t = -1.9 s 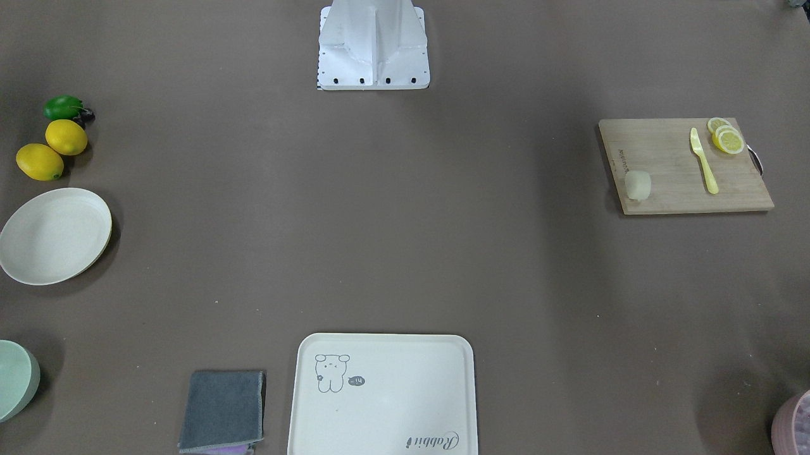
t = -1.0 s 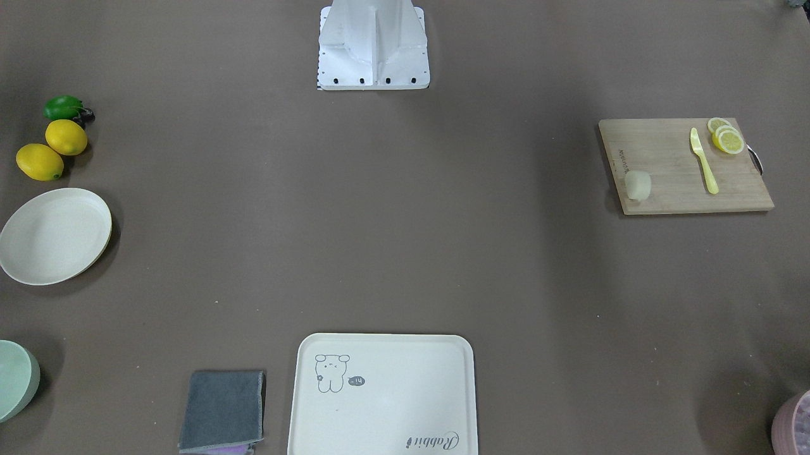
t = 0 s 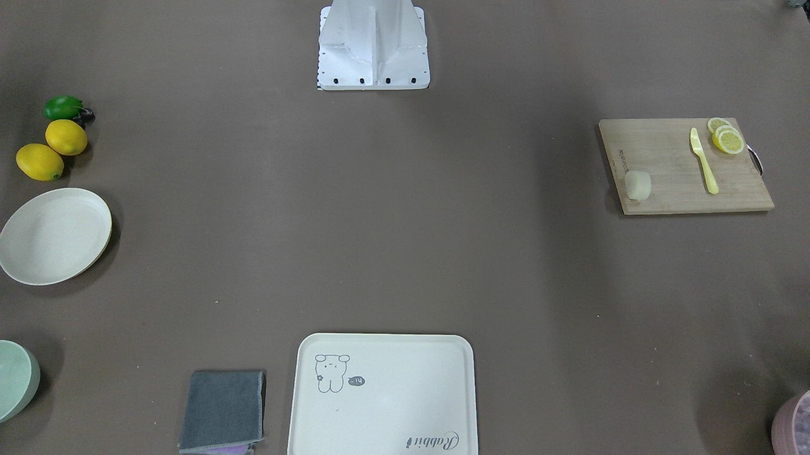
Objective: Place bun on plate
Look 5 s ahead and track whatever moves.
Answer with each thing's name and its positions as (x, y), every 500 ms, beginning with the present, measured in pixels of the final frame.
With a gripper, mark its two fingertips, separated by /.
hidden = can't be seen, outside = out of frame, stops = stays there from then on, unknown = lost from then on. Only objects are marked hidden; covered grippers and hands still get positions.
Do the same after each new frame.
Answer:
robot's right gripper: outside outside outside outside outside outside outside outside outside outside (12, 233)/outside

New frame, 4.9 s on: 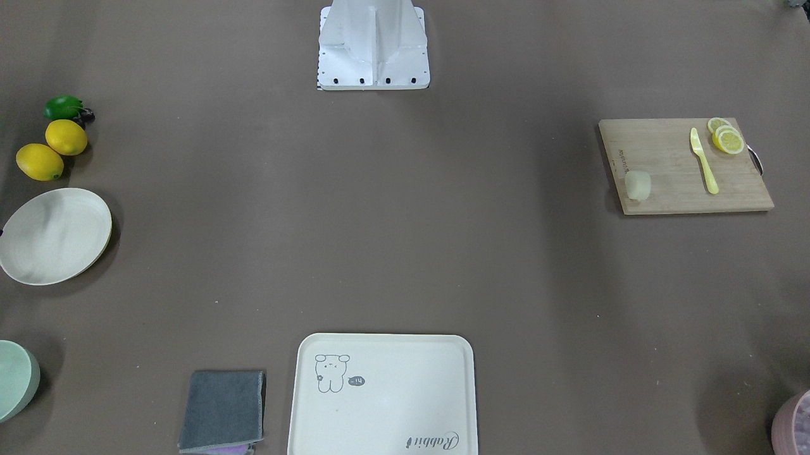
white round plate: (54, 236) (54, 236) (54, 236) (59, 239) (75, 247) (97, 254) (209, 234) (320, 214) (376, 207) (391, 208) (392, 209)
robot's left gripper: outside outside outside outside outside outside (796, 218)/(751, 213) (748, 220)/(702, 215) (736, 217)/(692, 211) (725, 214)/(681, 206) (706, 202)/(664, 193)
robot's right gripper: (8, 233)/outside (37, 229)/outside (40, 229)/(5, 234) (26, 231)/(22, 232) (17, 240)/(15, 241) (50, 253)/(48, 254) (181, 238)/(179, 239) (294, 210)/(291, 210) (344, 210)/(342, 210) (350, 207)/(348, 207) (356, 205)/(330, 206)

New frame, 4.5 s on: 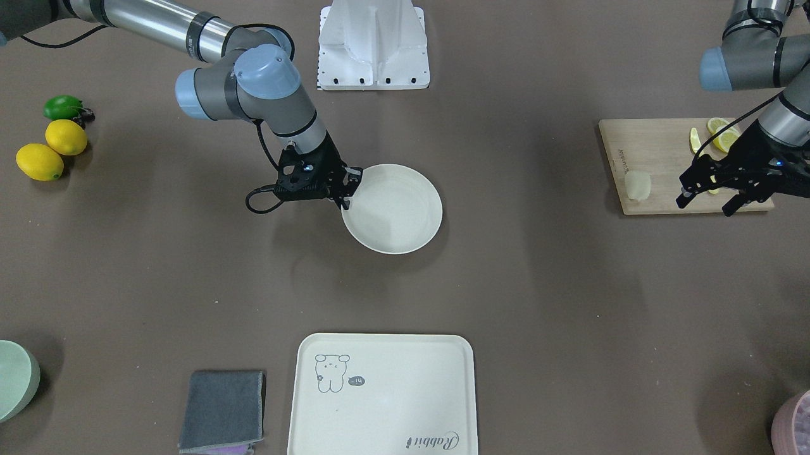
pale steamed bun: (638, 185) (638, 185) (638, 185) (637, 185) (636, 185) (635, 186) (619, 193) (604, 200) (557, 198) (489, 187) (426, 179)
robot's left gripper: (724, 213)/(680, 206) (705, 201)/(662, 192) (673, 194)/(630, 186) (673, 189)/(630, 183) (657, 186)/(619, 180) (644, 188)/(622, 184) (638, 188)/(625, 186) (621, 194)/(608, 191) (568, 215)/(554, 212) (495, 199)/(480, 196) (427, 180)/(413, 178)
robot's right gripper: (350, 207)/(348, 207) (356, 205)/(327, 206) (324, 217)/(280, 216) (291, 231)/(246, 228) (281, 235)/(237, 232) (281, 237)/(236, 234) (278, 239)/(232, 237) (272, 242)/(226, 239) (247, 251)/(199, 250) (166, 266)/(113, 271) (2, 273)/outside

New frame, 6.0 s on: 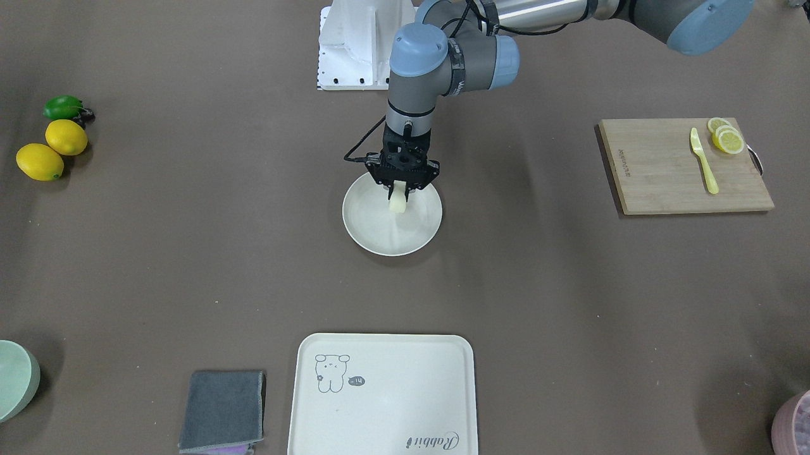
pale steamed bun: (399, 197) (399, 204) (400, 211) stops
robot's left gripper: (404, 200)/(391, 198) (407, 206)/(394, 204) (408, 213)/(392, 211) (419, 209)/(375, 203) (485, 230)/(436, 223) (613, 254)/(556, 245) (718, 251)/(660, 249) outside/(789, 208) outside outside outside

